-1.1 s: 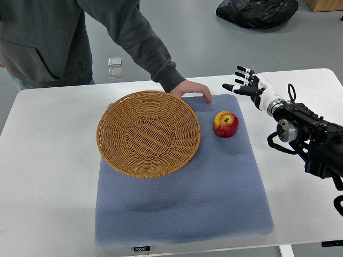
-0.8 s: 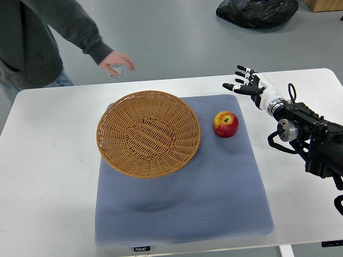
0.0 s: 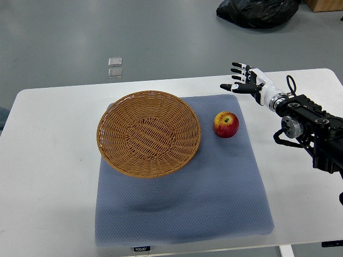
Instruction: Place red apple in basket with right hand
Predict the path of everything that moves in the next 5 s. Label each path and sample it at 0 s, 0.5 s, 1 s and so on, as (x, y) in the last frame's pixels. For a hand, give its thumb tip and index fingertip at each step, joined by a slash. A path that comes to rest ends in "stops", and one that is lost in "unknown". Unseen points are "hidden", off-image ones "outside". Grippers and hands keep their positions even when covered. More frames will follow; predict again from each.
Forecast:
red apple: (226, 125) (226, 125) (226, 125) (225, 125) (225, 124) (225, 124) (218, 96) (190, 112) (161, 129) (147, 139) (152, 142)
white and black robot hand: (220, 86)/(232, 64) (215, 92)/(219, 63) (219, 115)/(204, 81) (222, 123)/(206, 93) (226, 131)/(208, 105) (229, 139)/(210, 117) (220, 111)/(203, 88) (195, 127)/(174, 107) (169, 142)/(145, 125) (155, 142)/(128, 122) (157, 116)/(129, 88)

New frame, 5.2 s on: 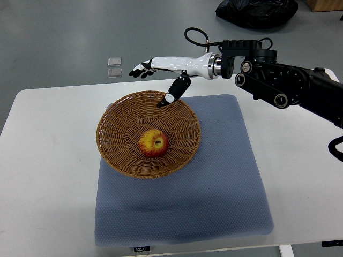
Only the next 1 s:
red apple: (154, 143) (161, 146) (162, 146)
white and black robot hand: (158, 106)/(129, 74) (205, 75)/(210, 45) (232, 68)/(249, 53)

